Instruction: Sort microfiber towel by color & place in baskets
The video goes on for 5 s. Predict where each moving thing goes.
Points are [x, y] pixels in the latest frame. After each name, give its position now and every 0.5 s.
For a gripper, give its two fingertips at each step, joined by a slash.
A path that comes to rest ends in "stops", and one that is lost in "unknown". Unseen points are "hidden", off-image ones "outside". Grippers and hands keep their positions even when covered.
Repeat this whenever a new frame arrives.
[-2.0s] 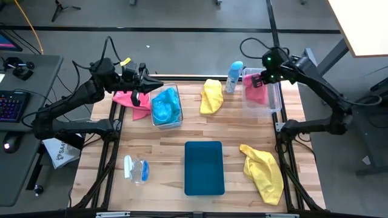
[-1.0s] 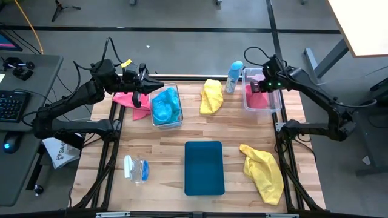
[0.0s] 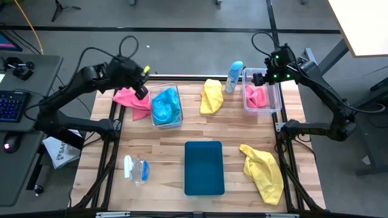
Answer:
pink towel: [134, 102] [134, 102] [134, 102] [134, 102] [134, 102] [136, 94] [149, 73] [187, 78] [196, 84] [204, 89] [213, 88]
robot's left gripper: [142, 76]/[145, 80] [132, 98]/[139, 103] [139, 97]/[142, 104] [141, 104]/[141, 111] [143, 106]/[143, 109] [139, 88]/[139, 88] [141, 58]/[141, 58] [185, 69]/[185, 69] [201, 78]/[201, 78] [204, 82]/[204, 82] [199, 78]/[199, 82]
robot's right gripper: [252, 81]/[260, 80] [251, 81]/[259, 79] [251, 81]/[259, 79] [251, 81]/[259, 80] [251, 81]/[260, 80] [251, 81]/[260, 80] [247, 80]/[254, 79] [226, 81]/[226, 74] [211, 88]/[214, 78] [209, 86]/[213, 78] [215, 83]/[215, 82]

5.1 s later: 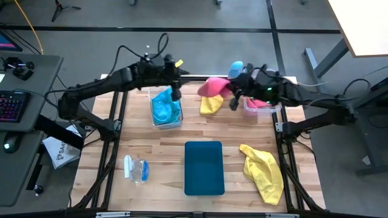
pink towel: [215, 87] [259, 74] [259, 82] [259, 89] [259, 95] [258, 96] [258, 96] [258, 97] [259, 98] stops
robot's left gripper: [190, 74]/[191, 80] [169, 86]/[172, 94] [170, 93]/[172, 100] [167, 95]/[170, 102] [167, 95]/[170, 102] [167, 94]/[169, 102] [151, 89]/[153, 98] [142, 88]/[145, 97] [141, 85]/[144, 93] stops
robot's right gripper: [222, 81]/[222, 80] [267, 71]/[267, 71] [262, 81]/[262, 81] [257, 90]/[257, 90] [257, 88]/[263, 86] [254, 77]/[262, 78] [260, 75]/[260, 75] [254, 84]/[254, 84] [257, 96]/[257, 96] [256, 101]/[256, 101] [256, 89]/[256, 89]

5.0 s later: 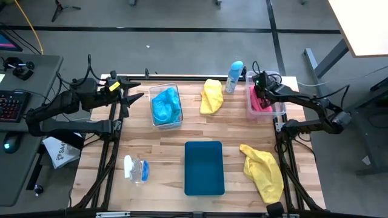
yellow towel: [263, 173] [263, 173] [263, 173] [263, 173] [263, 173] [263, 173] [263, 173] [262, 170] [243, 155] [209, 141] [210, 169]
robot's left gripper: [141, 84]/[144, 93] [141, 84]/[144, 93] [141, 84]/[145, 93] [151, 90]/[153, 99] [168, 96]/[170, 104] [186, 104]/[186, 110] [186, 103]/[187, 109] [183, 101]/[184, 108] [156, 82]/[157, 89] [161, 88]/[163, 95] [161, 90]/[163, 96]
robot's right gripper: [256, 89]/[256, 89] [262, 79]/[262, 79] [256, 50]/[256, 50] [232, 60]/[232, 60] [229, 105]/[229, 105] [247, 156]/[250, 151] [261, 163]/[268, 156] [266, 160]/[268, 158] [244, 134]/[244, 134] [215, 145]/[215, 145] [216, 153]/[216, 153]

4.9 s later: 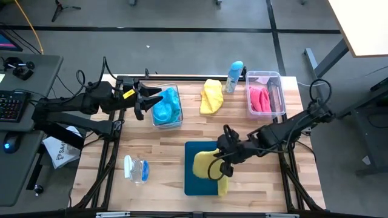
yellow towel: [212, 169] [204, 169] [196, 146] [211, 163] [205, 170] [204, 172] [201, 168] [200, 168] [202, 162] stops
robot's left gripper: [161, 90]/[163, 96] [161, 90]/[162, 96] [160, 90]/[161, 96] [160, 90]/[161, 96] [160, 90]/[161, 96] [160, 91]/[161, 97] [160, 91]/[161, 97] [160, 91]/[161, 97] [161, 92]/[162, 98] [160, 90]/[162, 96] [157, 83]/[161, 91]
robot's right gripper: [214, 154]/[214, 154] [199, 156]/[199, 156] [198, 147]/[198, 147] [214, 157]/[214, 157] [204, 173]/[204, 173] [202, 177]/[200, 169] [210, 170]/[207, 158] [204, 168]/[204, 167] [206, 160]/[206, 160] [200, 132]/[200, 131] [210, 107]/[218, 106]

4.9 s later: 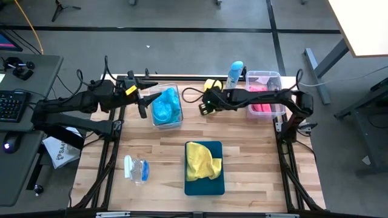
yellow towel: [212, 97] [212, 97] [211, 101] [203, 107] [200, 150] [199, 161] [204, 163] [204, 165] stops
robot's left gripper: [158, 84]/[161, 92] [157, 81]/[160, 90] [156, 81]/[159, 89] [161, 82]/[162, 89] [184, 108]/[183, 115] [178, 125]/[174, 133] [167, 128]/[162, 138] [168, 125]/[164, 135] [168, 122]/[165, 131] [168, 121]/[167, 131] [161, 123]/[161, 124]
robot's right gripper: [207, 106]/[212, 104] [209, 100]/[219, 103] [214, 106]/[219, 107] [208, 111]/[208, 111] [210, 154]/[210, 154] [204, 166]/[204, 166] [207, 167]/[208, 167] [208, 167]/[212, 167] [214, 166]/[224, 159] [237, 149]/[241, 145] [247, 145]/[247, 145]

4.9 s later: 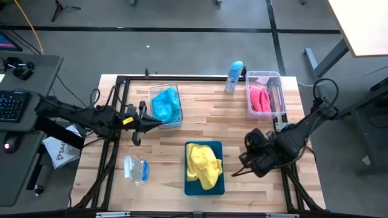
robot's right gripper: [247, 147]/[247, 147] [248, 146]/[248, 146] [246, 146]/[246, 146] [232, 129]/[232, 129] [242, 126]/[242, 126] [242, 127]/[242, 127] [242, 124]/[242, 124] [245, 123]/[245, 123] [242, 125]/[242, 125] stops

